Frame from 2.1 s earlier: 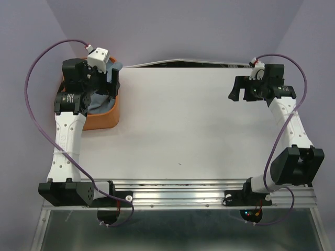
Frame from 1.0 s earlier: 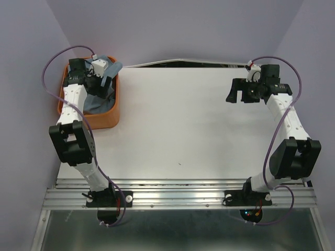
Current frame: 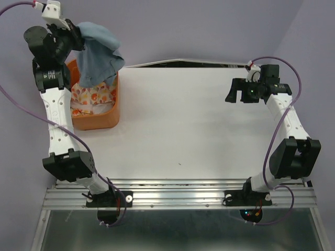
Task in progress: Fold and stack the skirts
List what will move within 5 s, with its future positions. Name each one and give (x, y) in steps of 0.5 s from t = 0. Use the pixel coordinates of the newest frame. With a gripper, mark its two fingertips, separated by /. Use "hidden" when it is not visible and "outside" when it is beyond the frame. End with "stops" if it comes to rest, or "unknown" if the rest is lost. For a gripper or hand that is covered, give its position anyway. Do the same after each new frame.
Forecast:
blue denim skirt: (98, 55) (142, 64) (183, 102) (187, 101) (187, 101) (187, 101) (186, 98) (184, 92) (184, 88) (183, 87) (191, 72)
robot's left gripper: (86, 27)/(86, 27) (143, 25)/(143, 25) (189, 82)/(189, 82) (187, 77)/(199, 83) (141, 84)/(154, 89) (146, 108)/(158, 110) (153, 111)/(163, 111) (160, 106)/(160, 106) (153, 82)/(153, 82) (155, 75)/(155, 75) (189, 73)/(189, 73)
robot's right gripper: (226, 99)/(241, 99) (225, 99)/(239, 100) (224, 103)/(237, 102) (219, 116)/(229, 115) (199, 125)/(211, 120) (205, 115)/(211, 112) (207, 103)/(207, 103) (206, 88)/(206, 88) (222, 81)/(222, 81) (226, 73)/(226, 73) (220, 70)/(220, 70)

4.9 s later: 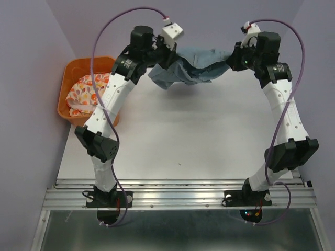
blue denim skirt: (188, 67) (198, 92) (195, 89) (191, 111) (190, 119) (191, 117) stops
robot's left gripper: (177, 57)/(177, 57) (159, 66)/(159, 66) (158, 67)/(158, 67) (155, 116)/(155, 116) (164, 110)/(165, 112) (146, 95)/(154, 100) (152, 112)/(159, 117) (160, 113)/(166, 118) (161, 109)/(166, 113) (159, 110)/(164, 115) (165, 113)/(167, 114)
robot's right gripper: (227, 60)/(227, 60) (233, 66)/(233, 66) (238, 62)/(238, 62) (227, 123)/(227, 123) (218, 113)/(222, 113) (218, 101)/(229, 101) (226, 122)/(234, 118) (218, 113)/(226, 108) (217, 110)/(218, 109) (216, 109)/(216, 109) (216, 107)/(216, 107)

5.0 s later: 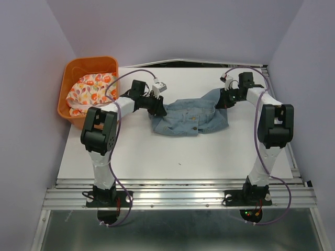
blue denim skirt: (191, 116) (189, 114) (187, 108) (189, 70) (190, 91) (194, 118) (191, 121) (191, 123) (190, 124) (182, 126) (181, 127)
robot's left gripper: (165, 113)/(167, 114) (160, 110)/(160, 110) (158, 96)/(158, 96) (150, 50)/(150, 50) (141, 67)/(141, 67) (150, 75)/(150, 75) (144, 73)/(160, 75) (143, 101)/(156, 106) (161, 120)/(165, 122) (164, 98)/(173, 103) (157, 98)/(165, 103)
robot's right gripper: (216, 107)/(216, 107) (219, 107)/(219, 107) (221, 96)/(221, 96) (239, 47)/(239, 47) (248, 58)/(248, 58) (241, 71)/(241, 71) (234, 76)/(248, 75) (221, 112)/(228, 109) (218, 145)/(223, 139) (187, 158)/(190, 151) (211, 116)/(216, 112)

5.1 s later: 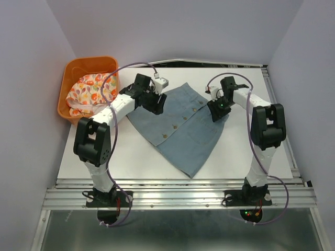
blue denim skirt: (181, 127) (179, 133) (173, 137) (173, 137) (173, 137) (173, 137) (173, 137) (173, 137) (173, 137) (173, 129) (174, 119)
robot's left gripper: (155, 107)/(163, 112) (158, 116)/(165, 119) (160, 110)/(167, 115) (153, 73)/(160, 81) (148, 89)/(154, 94) (145, 94)/(149, 97) (147, 95)/(148, 96) (147, 96)/(147, 96) (147, 96)/(147, 96) (146, 87)/(146, 87) (143, 73)/(143, 73)
robot's right gripper: (213, 121)/(218, 117) (212, 152)/(215, 145) (201, 125)/(205, 120) (205, 104)/(212, 99) (210, 108)/(216, 104) (210, 108)/(214, 105) (210, 101)/(216, 98) (206, 104)/(211, 104) (207, 107)/(207, 107) (209, 100)/(209, 100) (215, 87)/(215, 87)

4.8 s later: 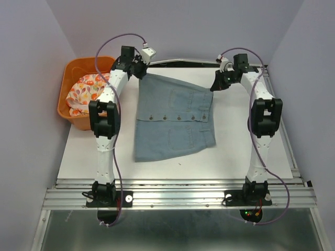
blue denim skirt: (173, 118) (176, 120) (177, 133) (178, 130) (178, 130) (178, 133) (177, 133) (180, 131) (179, 128) (178, 127) (181, 129)
robot's left gripper: (145, 73)/(145, 73) (140, 88)/(140, 88) (143, 137)/(143, 137) (146, 132)/(146, 132) (142, 130)/(142, 130) (141, 147)/(144, 159) (148, 133)/(151, 140) (152, 132)/(155, 135) (159, 100)/(165, 105) (173, 129)/(175, 133) (169, 143)/(170, 143)
robot's right gripper: (212, 90)/(212, 90) (216, 96)/(216, 96) (214, 137)/(214, 137) (214, 125)/(214, 125) (218, 121)/(218, 121) (217, 146)/(223, 134) (209, 120)/(214, 114) (211, 141)/(215, 136) (192, 142)/(197, 134) (190, 139)/(193, 137) (189, 148)/(191, 148)

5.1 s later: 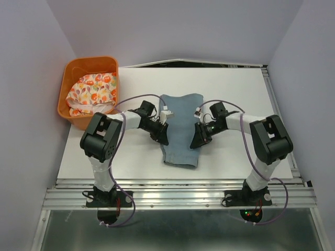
blue denim skirt: (181, 129) (181, 129) (182, 127) (180, 125) (177, 124) (176, 123) (175, 123) (174, 124) (172, 124) stops
robot's left gripper: (168, 144)/(168, 144) (172, 126)/(173, 127) (169, 128)/(169, 129) (169, 128)/(169, 128) (161, 125)/(164, 128) (138, 103)/(147, 118) (149, 144)/(147, 158) (167, 144)/(163, 159) (174, 150)/(171, 165) (179, 148)/(178, 160) (176, 155)/(176, 157)
robot's right gripper: (190, 147)/(192, 147) (189, 107)/(191, 108) (193, 104)/(195, 106) (192, 90)/(193, 92) (191, 94)/(192, 95) (179, 96)/(185, 95) (177, 134)/(181, 133) (176, 134)/(180, 134) stops

